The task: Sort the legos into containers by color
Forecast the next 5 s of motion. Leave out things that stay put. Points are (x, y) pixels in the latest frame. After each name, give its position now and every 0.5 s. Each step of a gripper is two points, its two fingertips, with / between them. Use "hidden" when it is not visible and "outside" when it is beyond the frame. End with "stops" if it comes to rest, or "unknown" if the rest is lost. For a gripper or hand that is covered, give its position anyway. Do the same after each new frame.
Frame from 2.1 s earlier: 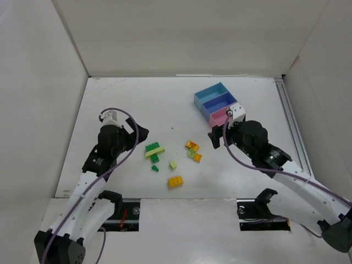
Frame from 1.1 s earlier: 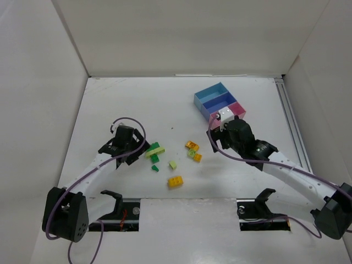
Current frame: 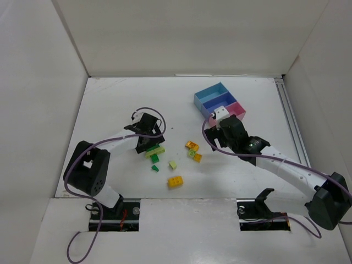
lime curved brick: (159, 150) (165, 144) (174, 126) (181, 121) (184, 117) (184, 117) (183, 118) (185, 119) (191, 121) (196, 123) (197, 127)
lime curved brick: (150, 153) (155, 147) (165, 132) (171, 127) (174, 123) (174, 124) (174, 125) (173, 124) (172, 124) (171, 127) (170, 138)
dark green brick: (156, 146) (161, 139) (172, 121) (178, 116) (180, 112) (180, 113) (180, 113) (182, 115) (186, 118) (192, 120) (196, 126)
robot's left gripper: (146, 149)/(161, 142) (149, 147)/(160, 142) (161, 123)/(170, 115) (169, 116)/(178, 108) (169, 114)/(177, 107) (170, 115)/(178, 107) (170, 116)/(178, 108) (169, 115)/(177, 107) (164, 116)/(172, 108) (164, 116)/(173, 109) (165, 132)/(176, 125)
robot's right gripper: (211, 139)/(228, 130) (212, 139)/(229, 130) (194, 131)/(209, 119) (176, 131)/(183, 121) (177, 128)/(185, 118) (175, 123)/(183, 112) (174, 123)/(180, 115) (176, 121)/(180, 116) (184, 125)/(187, 119) (188, 126)/(192, 121) (196, 132)/(200, 128)

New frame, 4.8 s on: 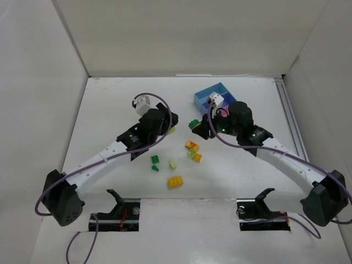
lime curved brick: (197, 127) hidden hidden (198, 143) (198, 143) (197, 144) (196, 143) (197, 140) hidden hidden hidden
lime curved brick: (171, 130) (169, 149) (170, 150) (172, 151) hidden hidden hidden hidden (172, 151) stops
dark green brick: (194, 124) (199, 129) (197, 136) (194, 143) (192, 144) (190, 147) (189, 145) (188, 134) (193, 111) (205, 116) (217, 120)
robot's left gripper: (165, 123)/(175, 116) (166, 143)/(177, 137) (165, 145)/(180, 138) (176, 122)/(191, 126) (185, 134)/(192, 148) (189, 142)/(191, 156) (190, 146)/(191, 151) (185, 135)/(188, 140) (195, 108)/(199, 110) (215, 110)/(219, 111) (218, 112)/(223, 115)
robot's right gripper: (192, 129)/(196, 125) (197, 135)/(201, 131) (198, 137)/(202, 133) (194, 149)/(195, 143) (194, 151)/(193, 145) (192, 153)/(191, 146) (191, 152)/(190, 145) (197, 143)/(197, 137) (226, 121)/(231, 118) (244, 117)/(250, 116) (245, 118)/(251, 117)

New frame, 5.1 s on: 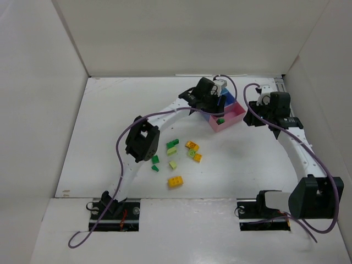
lime curved brick: (172, 151) (172, 151) (172, 151) (172, 151) (172, 151) (171, 151) (171, 152) (179, 157) (190, 164) (190, 168) (190, 169)
dark green brick: (170, 145) (170, 145) (170, 145) (170, 145) (170, 145) (171, 146) (172, 147) (181, 155) (194, 168) stops
dark green brick: (175, 142) (175, 142) (175, 142) (175, 142) (175, 142) (175, 142) hidden hidden (192, 174) (198, 176) (197, 177)
robot's left gripper: (215, 111)/(224, 115) (207, 112)/(220, 118) (161, 108)/(179, 110) (158, 118)/(176, 118) (162, 123)/(180, 124) (166, 135)/(181, 139) (171, 139)/(182, 144) (174, 140)/(180, 144) (174, 141)/(175, 142) (175, 132)/(178, 132) (165, 129)/(173, 128)
robot's right gripper: (244, 118)/(250, 117) (243, 118)/(249, 117) (212, 101)/(218, 99) (211, 104)/(217, 102) (209, 105)/(220, 100) (214, 107)/(225, 102) (215, 115)/(225, 111) (217, 115)/(227, 110) (218, 114)/(228, 110) (209, 132)/(218, 126) (194, 174)/(202, 165)

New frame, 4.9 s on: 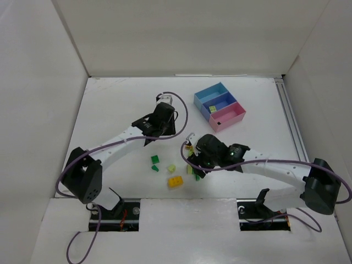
lime curved brick: (190, 168) (190, 169) (190, 170) (189, 168) (184, 158) (179, 137) (176, 131) (173, 131) (171, 130) (174, 125) (178, 119)
dark green brick: (195, 169) hidden hidden hidden (190, 157) (186, 139) (183, 133) (179, 132) (175, 131) (178, 125) (182, 120)
robot's left gripper: (169, 128)/(174, 128) (151, 130)/(171, 125) (148, 133)/(168, 127) (150, 134)/(169, 128) (161, 143)/(178, 139) (171, 136)/(183, 134) (171, 136)/(184, 133) (177, 133)/(181, 132) (172, 135)/(177, 135) (176, 123)/(181, 123) (177, 117)/(182, 118)
robot's right gripper: (195, 171)/(203, 162) (194, 177)/(203, 170) (196, 177)/(202, 172) (199, 175)/(201, 174) (196, 159)/(198, 158) (190, 139)/(192, 138) (185, 140)/(188, 139) (184, 138)/(186, 137) (211, 119)/(214, 119) (227, 117)/(229, 117) (226, 115)/(228, 115)

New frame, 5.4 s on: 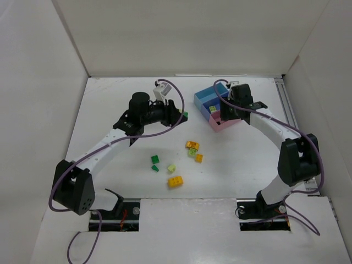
lime curved brick: (181, 113) (186, 120) (190, 126) (192, 127) (192, 129) (191, 130) (190, 131) (190, 130) (190, 130) (189, 128) (181, 124)
dark green brick: (185, 115) (190, 123) (195, 130) (197, 131) (196, 131) (196, 132) (195, 132) (195, 131) (195, 132) (198, 131) (214, 119)
robot's left gripper: (183, 116)/(187, 118) (191, 124)/(192, 128) (195, 130)/(196, 135) (198, 131)/(198, 136) (197, 129)/(198, 134) (195, 130)/(195, 137) (196, 131)/(196, 137) (195, 131)/(196, 137) (194, 128)/(195, 137) (193, 128)/(194, 134) (184, 124)/(185, 129)
robot's right gripper: (221, 116)/(232, 114) (210, 116)/(218, 104) (199, 132)/(200, 115) (195, 133)/(195, 121) (196, 134)/(195, 124) (199, 136)/(197, 124) (195, 136)/(194, 128) (195, 135)/(194, 129) (195, 136)/(194, 130) (197, 135)/(195, 128) (214, 119)/(217, 115)

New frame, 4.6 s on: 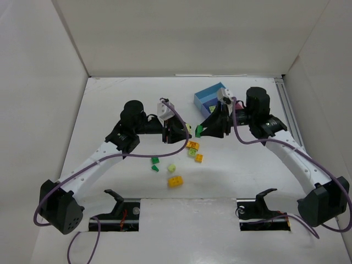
lime curved brick: (188, 128) (181, 122) (183, 110) (195, 98) hidden hidden hidden (224, 104) hidden (224, 104) (224, 104)
dark green brick: (199, 131) (216, 118) hidden (222, 118) (229, 114) (229, 114) (229, 114) (229, 114) hidden (229, 114) (229, 114)
robot's left gripper: (191, 128)/(192, 134) (184, 122)/(186, 127) (186, 111)/(189, 114) (192, 102)/(196, 104) (206, 94)/(209, 95) (215, 97)/(219, 98) (212, 97)/(223, 99) (199, 98)/(216, 101) (149, 138)/(168, 131) (136, 159)/(150, 145) (127, 165)/(139, 148)
robot's right gripper: (200, 132)/(199, 126) (217, 116)/(221, 113) (223, 114)/(228, 112) (222, 112)/(229, 110) (242, 105)/(253, 104) (256, 109)/(270, 110) (255, 111)/(269, 112) (245, 113)/(260, 111) (207, 134)/(218, 126) (177, 163)/(183, 152) (168, 170)/(174, 159)

